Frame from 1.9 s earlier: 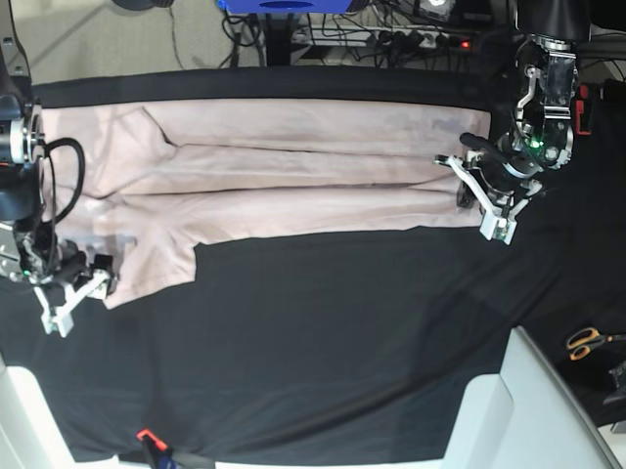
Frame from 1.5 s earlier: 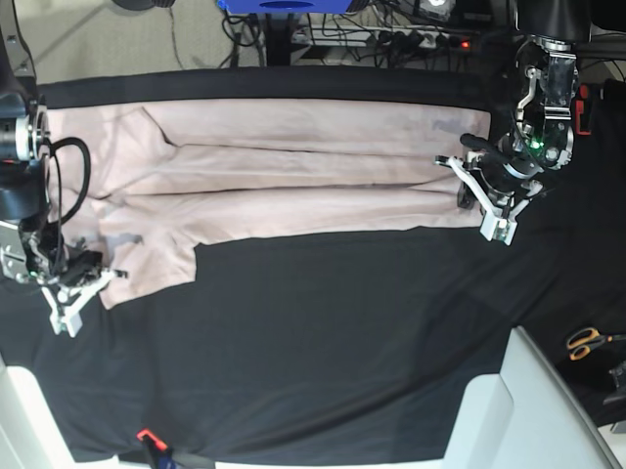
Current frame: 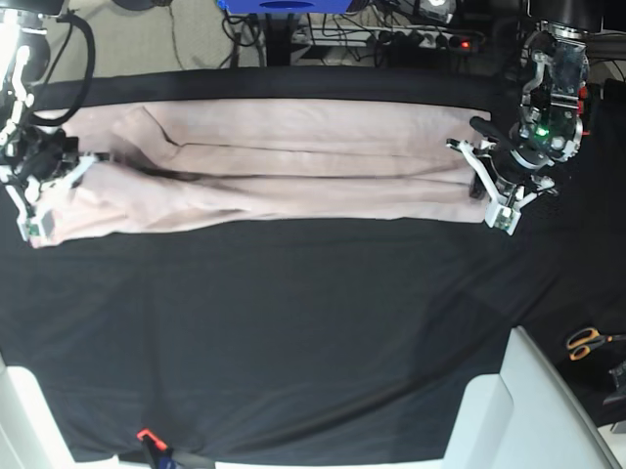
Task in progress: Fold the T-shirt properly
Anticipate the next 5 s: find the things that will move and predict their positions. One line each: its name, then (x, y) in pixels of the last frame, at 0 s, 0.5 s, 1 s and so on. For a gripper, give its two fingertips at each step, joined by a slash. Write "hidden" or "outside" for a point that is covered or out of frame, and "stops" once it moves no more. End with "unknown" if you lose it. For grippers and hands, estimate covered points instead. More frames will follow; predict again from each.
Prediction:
robot's left gripper: (476, 196)/(475, 196) (461, 191)/(460, 190) (461, 207)/(460, 206) (462, 203)/(461, 203) (465, 201)/(464, 200) (466, 189)/(465, 188) (464, 190)/(463, 189) (469, 193)/(468, 192) (467, 191)/(466, 191) (467, 189)/(466, 188) (457, 171)/(456, 170)
robot's right gripper: (79, 186)/(78, 186) (78, 195)/(77, 195) (83, 178)/(82, 178) (89, 175)/(88, 175) (89, 175)/(88, 174) (86, 173)/(86, 172) (96, 160)/(77, 152) (50, 254)/(26, 239) (67, 245)/(66, 245) (69, 242)/(67, 242) (76, 238)/(74, 237)

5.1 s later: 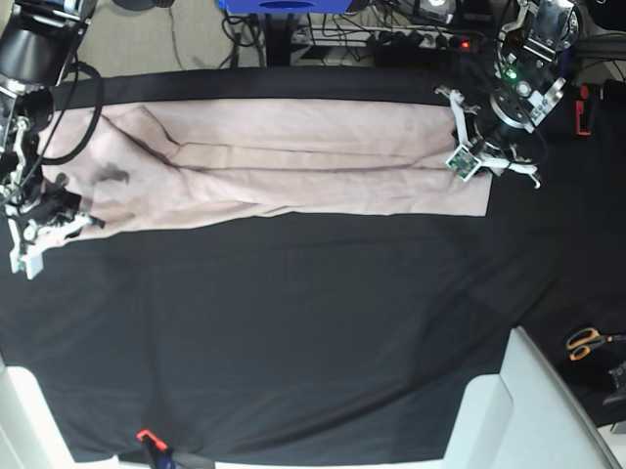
pale pink T-shirt: (249, 163) (251, 163) (251, 163) (251, 163) (254, 164) (277, 170) (270, 170) (252, 169) (238, 169) (234, 169) (231, 168)
robot's left gripper: (464, 176)/(457, 169) (504, 220)/(444, 188) (519, 169)/(474, 155) (486, 164)/(443, 154) (458, 174)/(445, 173) (495, 193)/(492, 193) (488, 193)/(484, 192) (392, 199)/(388, 197) (327, 203)/(323, 201) (304, 188)/(301, 186) (290, 185)/(286, 182)
robot's right gripper: (76, 237)/(74, 237) (76, 237)/(74, 236) (77, 225)/(75, 225) (76, 226)/(75, 225) (77, 222)/(75, 222) (77, 222)/(75, 222) (83, 221)/(81, 221) (83, 222)/(81, 222) (81, 223)/(79, 222) (74, 223)/(72, 223) (74, 223)/(72, 223)

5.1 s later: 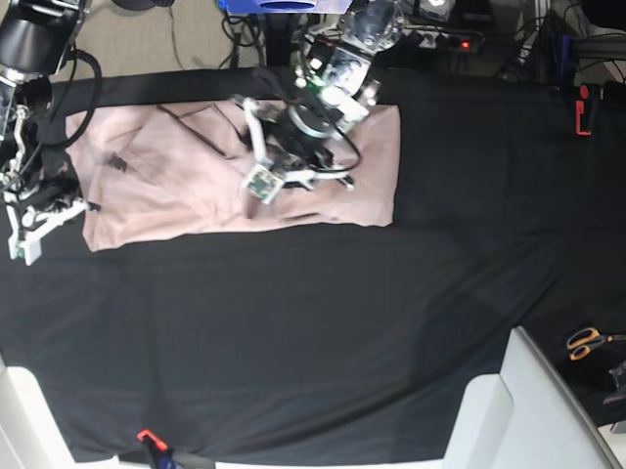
robot's left gripper: (275, 185)/(252, 169) (235, 202)/(195, 159) (381, 232)/(354, 221) (523, 128)/(523, 128) (523, 113)/(522, 113) (522, 113)/(522, 113) (518, 104)/(518, 104) (519, 107)/(518, 107) (523, 115)/(522, 115) stops
robot's right gripper: (74, 224)/(72, 223) (74, 223)/(73, 222) (157, 218)/(147, 219) (250, 191)/(207, 202) (268, 174)/(229, 184) (245, 191)/(242, 192) (238, 215)/(236, 216) (234, 219)/(203, 221) (260, 124)/(230, 123) (263, 132)/(234, 130) (250, 126)/(249, 126)

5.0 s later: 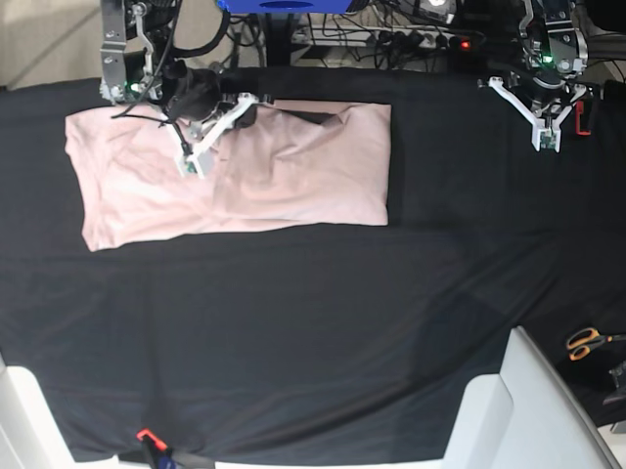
pale pink T-shirt: (227, 168) (227, 168) (227, 168) (227, 168) (227, 168) (227, 168) (227, 168) (227, 168) (225, 173) (223, 179) (185, 189)
robot's right gripper: (250, 126)/(249, 126) (238, 133)/(237, 133) (223, 136)/(222, 135) (226, 135)/(199, 124) (112, 216)/(73, 212) (56, 186)/(31, 170) (107, 179)/(78, 168) (130, 180)/(108, 174) (136, 178)/(133, 178) (124, 208)/(121, 208) (68, 231)/(65, 230)

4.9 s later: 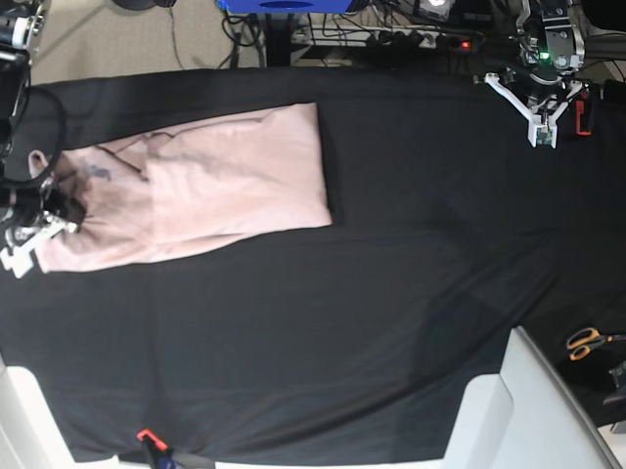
pale pink T-shirt: (186, 189) (182, 191) (200, 186) (203, 185) (206, 185) (209, 185) (210, 186) (211, 188) (211, 188) (216, 187) (221, 185)
robot's right gripper: (77, 227)/(75, 225) (88, 237)/(85, 237) (152, 221)/(148, 222) (187, 212)/(183, 213) (191, 204)/(187, 206) (207, 196)/(203, 198) (213, 195)/(204, 199) (240, 185)/(220, 195) (242, 184)/(233, 189) (263, 182)/(260, 184) (271, 182)/(252, 192)

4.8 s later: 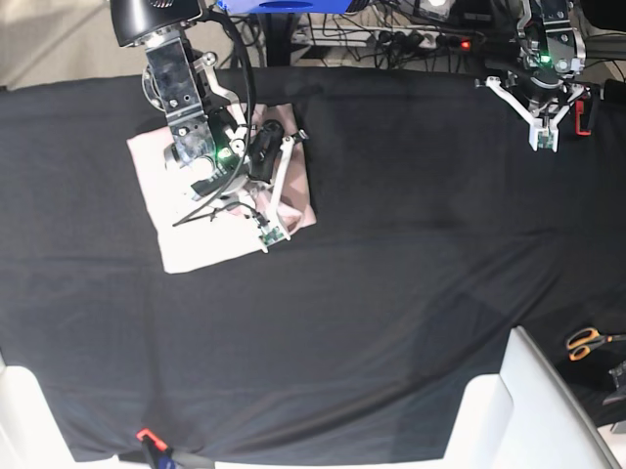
pale pink T-shirt: (220, 186) (222, 183) (223, 182) (223, 181) (222, 181) (219, 182) (214, 185) (213, 186) (230, 190) (236, 190) (236, 190)
robot's left gripper: (522, 116)/(522, 116) (522, 116)/(522, 116) (443, 122)/(442, 122) (388, 141)/(352, 135) (354, 154)/(316, 141) (319, 185)/(282, 177) (279, 190)/(243, 184) (267, 189)/(264, 189) (292, 204)/(289, 204) (317, 192)/(288, 188) (321, 165)/(282, 156)
robot's right gripper: (262, 187)/(259, 188) (315, 189)/(292, 199) (165, 231)/(142, 229) (148, 174)/(127, 173) (146, 178)/(125, 177) (108, 211)/(86, 208) (100, 212)/(79, 209) (101, 208)/(79, 205) stops

